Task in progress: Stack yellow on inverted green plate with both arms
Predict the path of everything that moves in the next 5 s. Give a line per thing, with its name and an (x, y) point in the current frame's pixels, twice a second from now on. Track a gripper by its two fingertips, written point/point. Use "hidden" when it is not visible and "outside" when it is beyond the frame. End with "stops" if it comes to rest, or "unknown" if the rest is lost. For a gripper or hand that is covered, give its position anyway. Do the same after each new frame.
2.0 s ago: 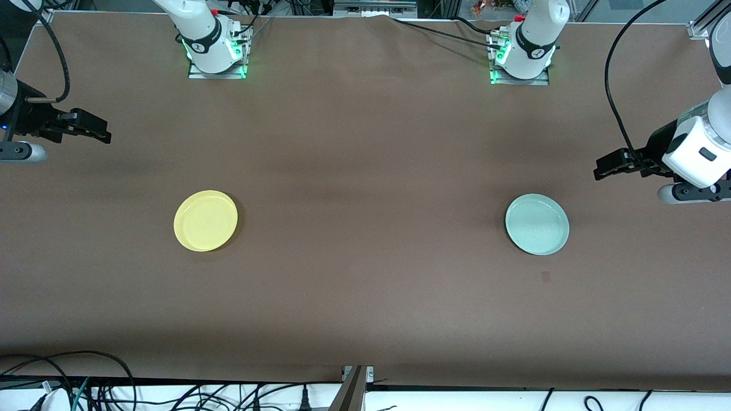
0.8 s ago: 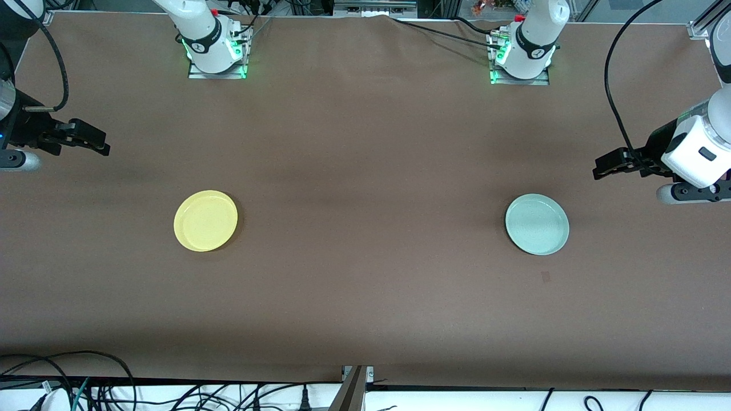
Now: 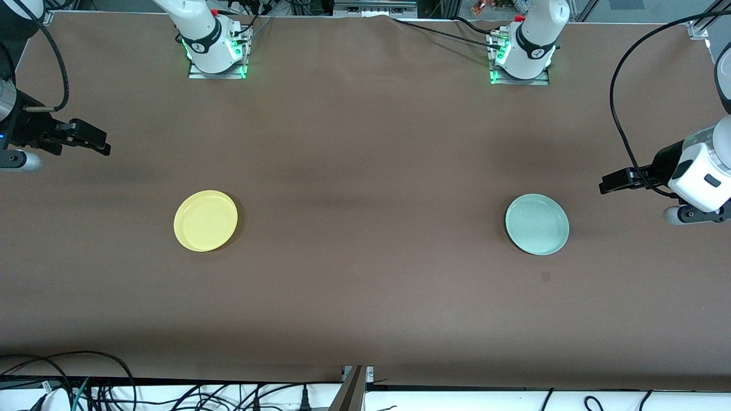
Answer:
green plate: (537, 224) (537, 224) (537, 224) (537, 224) (537, 224) (536, 222) (534, 221) (533, 220) (532, 230) (520, 244) (492, 255)
robot's left gripper: (602, 188)/(644, 184) (605, 204)/(642, 201) (585, 210)/(615, 210) (571, 214)/(597, 214) (556, 221)/(579, 224) (555, 221)/(577, 226) (559, 223)/(566, 225) (562, 224)/(563, 224) (566, 237)/(567, 238) (555, 255)/(556, 255) (521, 267)/(522, 267)

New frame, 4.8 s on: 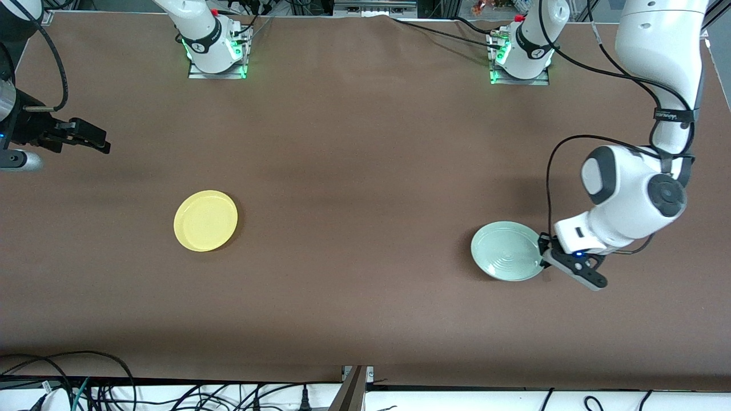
green plate: (508, 251) (476, 259) (452, 263) (445, 254) (434, 244) (423, 235) (412, 225) (404, 221) (398, 221) stops
robot's left gripper: (542, 264)/(543, 265) (502, 267)/(503, 268) (477, 271)/(477, 272) (461, 253)/(462, 254) (441, 238)/(441, 238) (423, 220)/(423, 220) (411, 210)/(412, 209) (402, 197)/(403, 197) (378, 189)/(390, 190) (360, 184)/(386, 185) (388, 206)/(423, 206)

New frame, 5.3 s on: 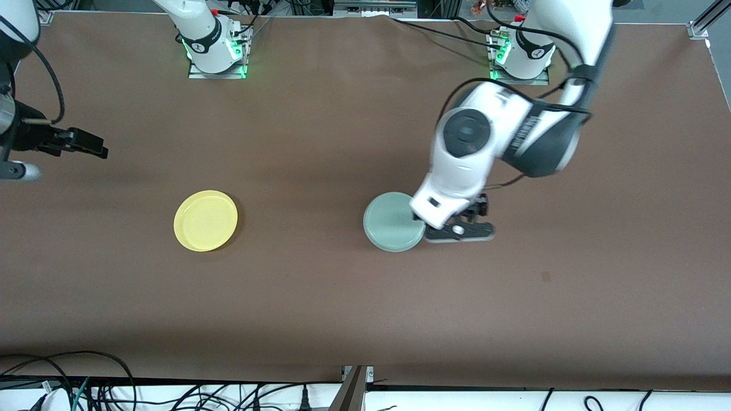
yellow plate: (206, 220) (206, 220) (206, 220) (206, 222) (207, 224) (227, 222) (305, 217) (383, 215) (396, 219) stops
robot's left gripper: (429, 221)/(468, 219) (509, 239)/(548, 231) (582, 228)/(621, 219) (619, 194)/(663, 190) (628, 181)/(673, 178) stops
robot's right gripper: (63, 153)/(105, 155) (111, 207)/(147, 209) (150, 223)/(179, 226) (165, 217)/(185, 220) (178, 219)/(179, 219) (192, 212)/(193, 212) (272, 208)/(273, 208) (352, 209)/(352, 210) (365, 214)/(366, 214) (362, 215)/(371, 216) (311, 216)/(341, 222)

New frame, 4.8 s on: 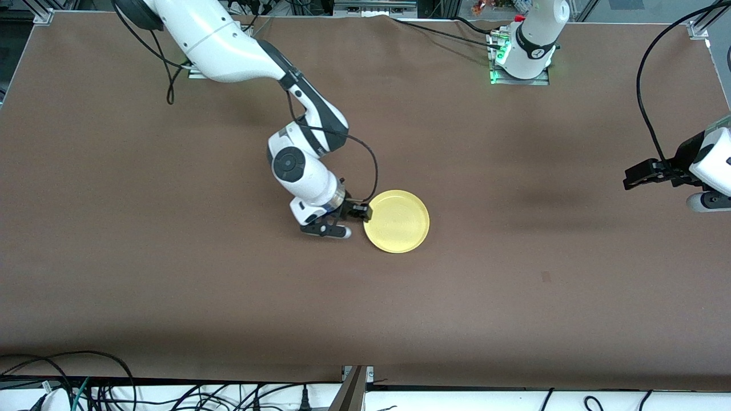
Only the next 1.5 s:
robot's right gripper: (346, 218)/(366, 220) (268, 209)/(301, 215) (163, 186)/(201, 190) (102, 157)/(145, 163)

